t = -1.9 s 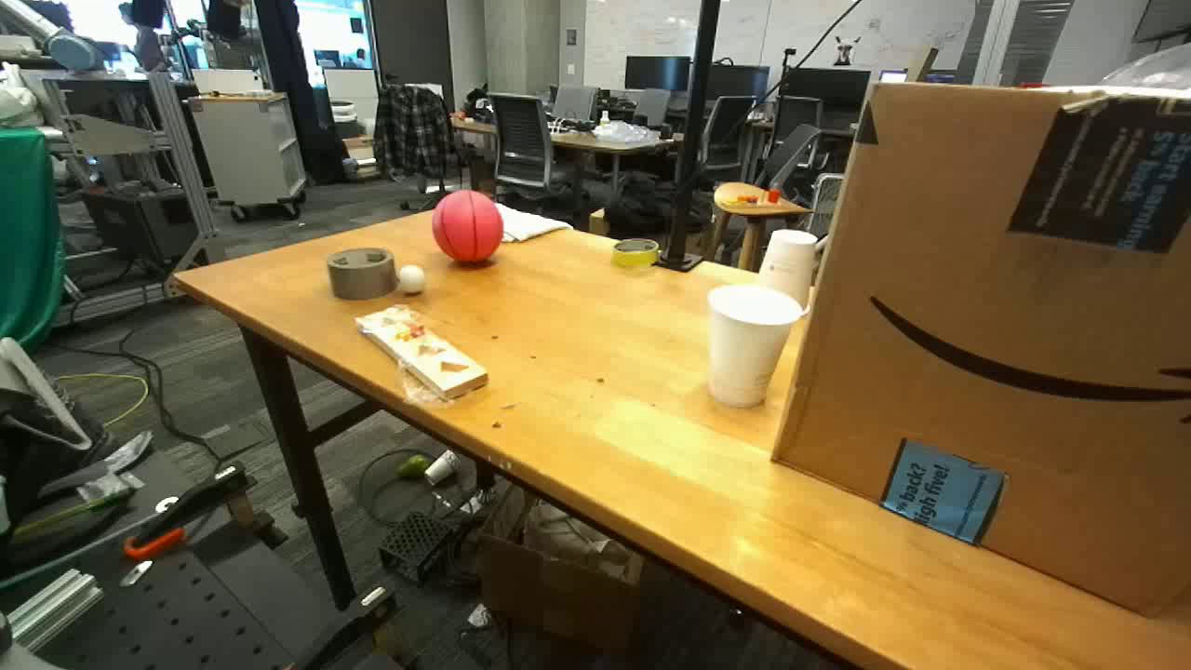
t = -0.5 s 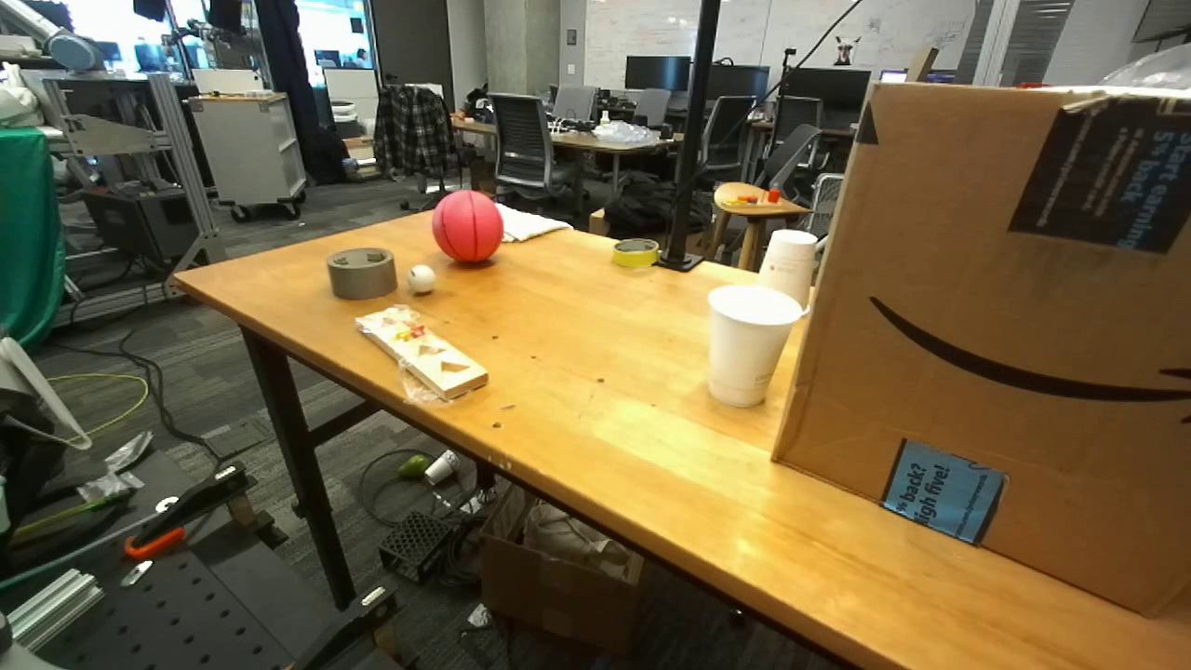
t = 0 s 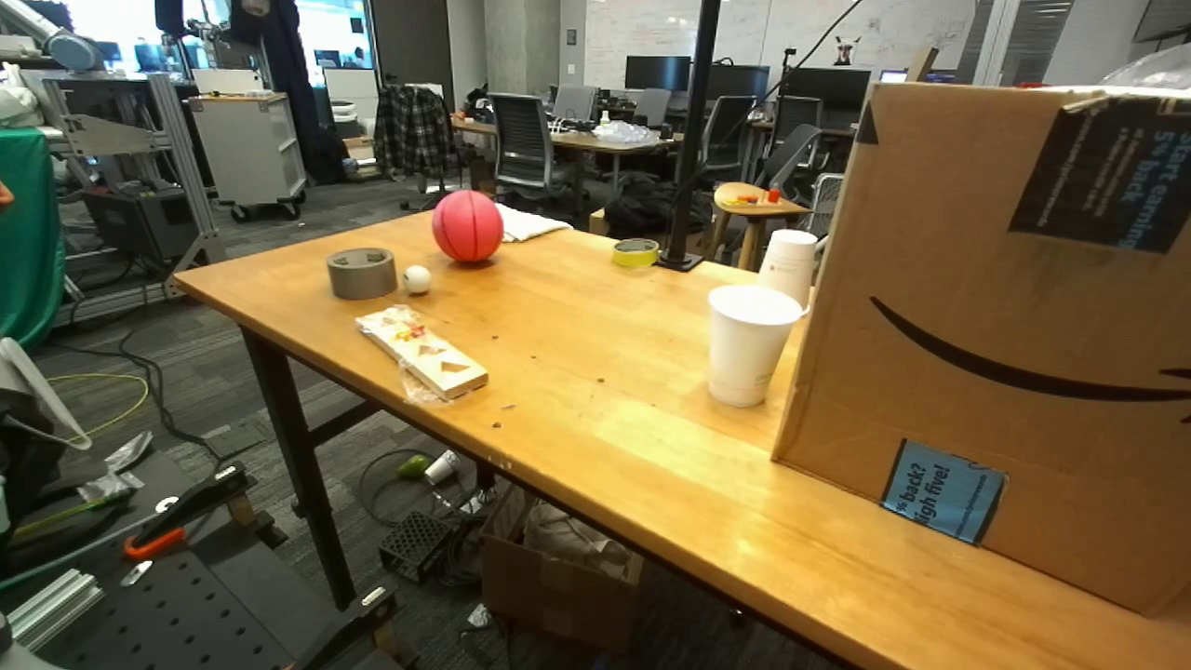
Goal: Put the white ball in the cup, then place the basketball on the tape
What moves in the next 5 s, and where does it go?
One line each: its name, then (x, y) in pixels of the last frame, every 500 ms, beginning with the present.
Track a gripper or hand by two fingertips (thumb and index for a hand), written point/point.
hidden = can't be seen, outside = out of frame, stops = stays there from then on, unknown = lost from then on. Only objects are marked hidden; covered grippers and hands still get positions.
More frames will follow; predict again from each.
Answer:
gripper: (246, 44)/(175, 35) (325, 72)/(251, 63) (389, 99)/(315, 93) (445, 124)/(375, 125) (480, 179)/(417, 184) (466, 202)/(406, 208) (457, 230)/(399, 236) (437, 252)/(380, 258) stops

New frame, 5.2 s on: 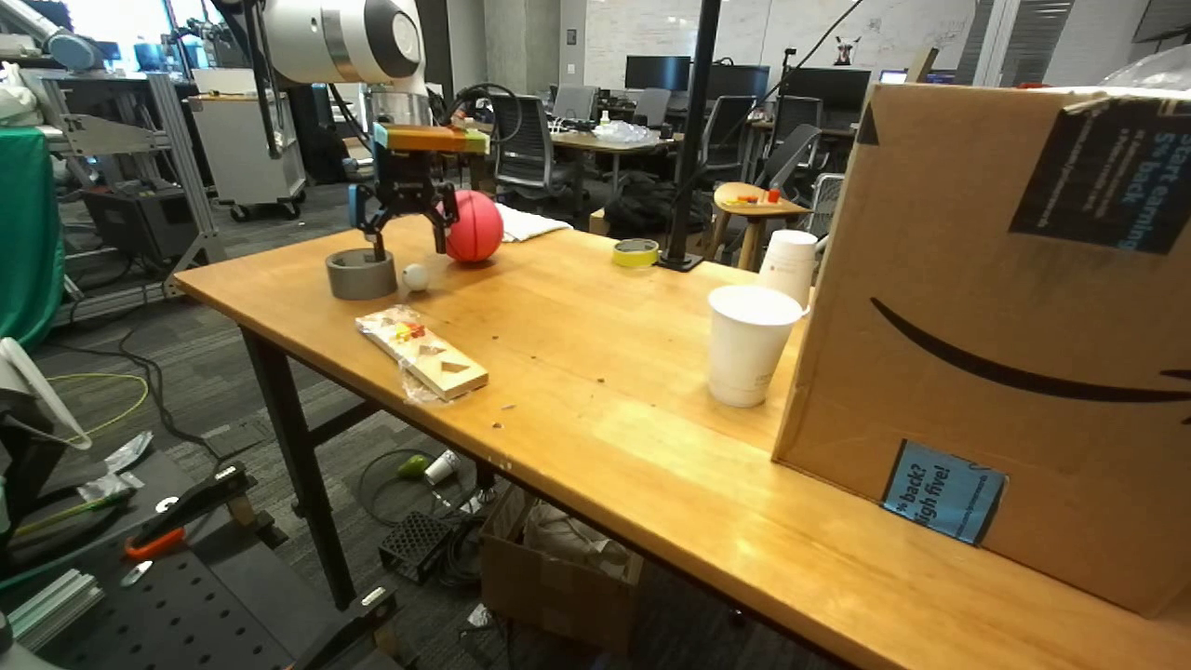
small white ball: (415, 277) (415, 277) (415, 277) (415, 277) (415, 277) (413, 279) (413, 277) (441, 265) (503, 246) (578, 226) (632, 237)
gripper: (440, 254)/(384, 262) (448, 249)/(395, 258) (451, 253)/(400, 264) (441, 257)/(391, 267) (434, 266)/(384, 276) (432, 281)/(386, 289) (424, 285)/(400, 290) (445, 271)/(420, 276) (521, 257)/(493, 261) (596, 231)/(564, 237) (656, 246)/(620, 255)

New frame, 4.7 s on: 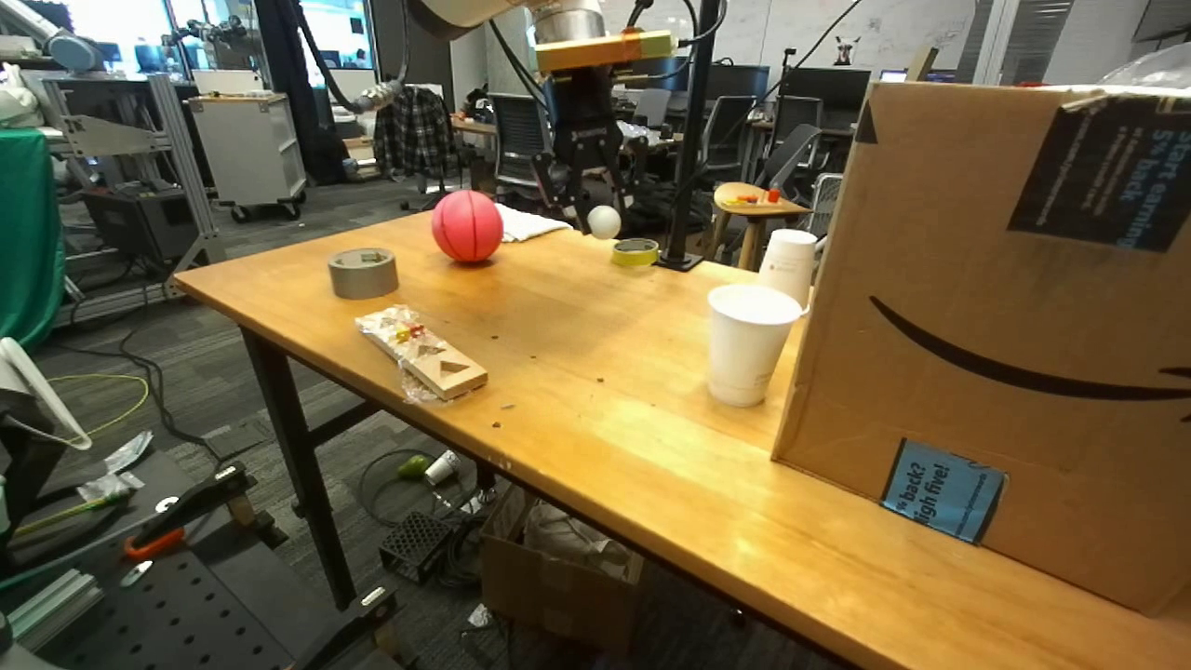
small white ball: (603, 222) (646, 244) (672, 233) (697, 219) (724, 208) (755, 228) (746, 279) hidden hidden hidden hidden
gripper: (623, 232)/(589, 239) (669, 254)/(632, 263) (724, 256)/(682, 266) (717, 228)/(681, 244) (750, 204)/(723, 225) (781, 220)/(755, 241) (776, 224)/(734, 257) (756, 214)/(696, 254) (613, 216)/(539, 234) (481, 159)/(409, 165) (405, 139)/(344, 155)

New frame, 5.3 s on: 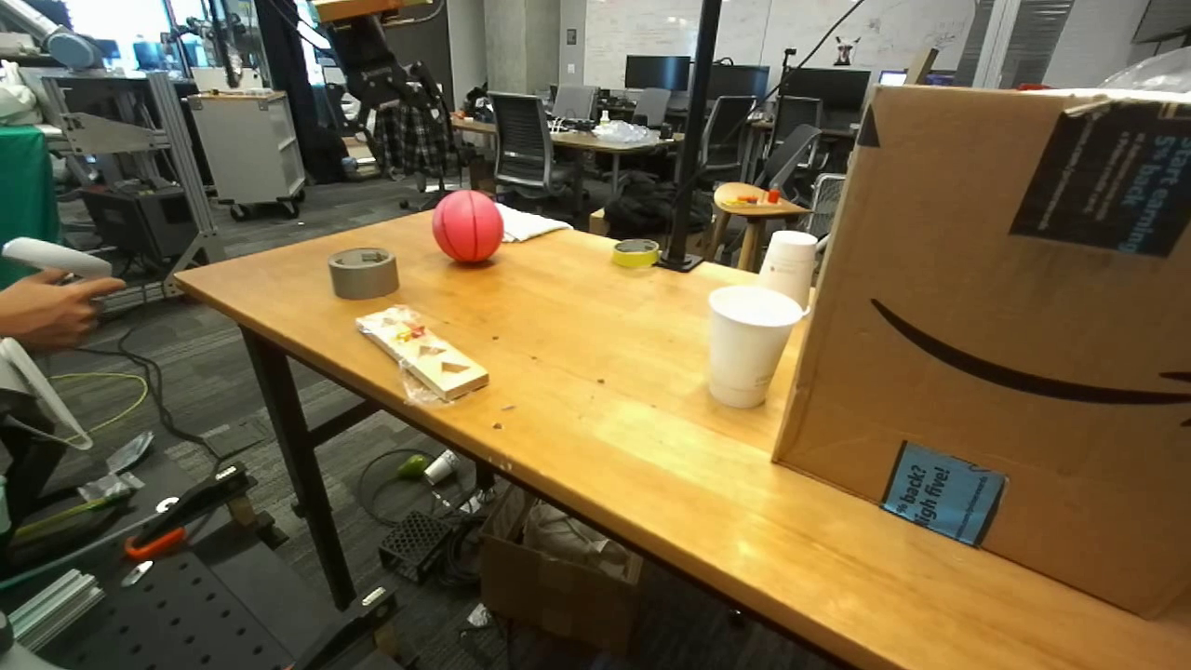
red mini basketball: (467, 227) (467, 227) (467, 227) (467, 227) (471, 227) (482, 230) (471, 227) (398, 184) (397, 160) (385, 189) (329, 197)
human hand: (63, 272)/(123, 283) (101, 294)/(157, 304) (108, 325)/(164, 336) (110, 354)/(166, 364) (89, 370)/(145, 381) (54, 369)/(97, 400) outside outside outside outside outside
gripper: (438, 138)/(384, 157) (467, 143)/(416, 160) (457, 163)/(406, 178) (475, 181)/(425, 193) (495, 192)/(448, 206) (501, 202)/(472, 210) (484, 214)/(475, 215) (409, 165)/(404, 164) (421, 140)/(415, 139) (405, 171)/(400, 169) (344, 183)/(338, 182)

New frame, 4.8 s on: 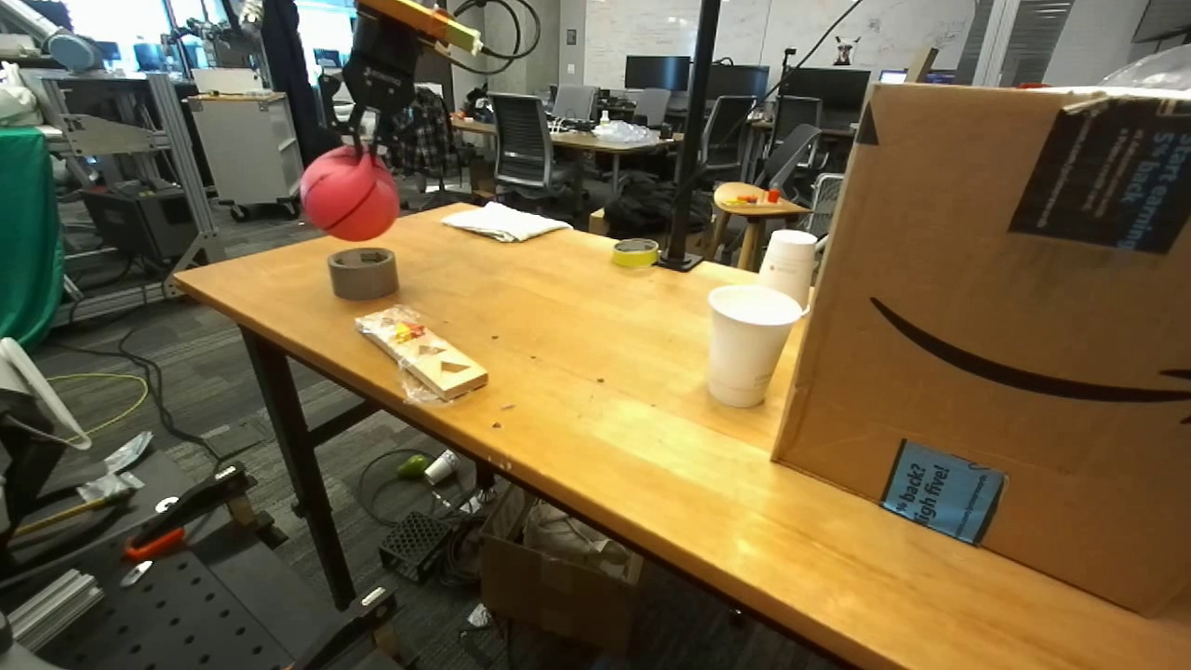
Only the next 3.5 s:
red mini basketball: (350, 194) (297, 201) (311, 195) (336, 203) (347, 214) (354, 223) stops
gripper: (369, 174)/(363, 173) (312, 187)/(306, 186) (318, 175)/(312, 174) (352, 181)/(346, 181) (361, 201)/(355, 201) (372, 206)/(362, 206) (395, 196)/(346, 199) (412, 169)/(348, 173)

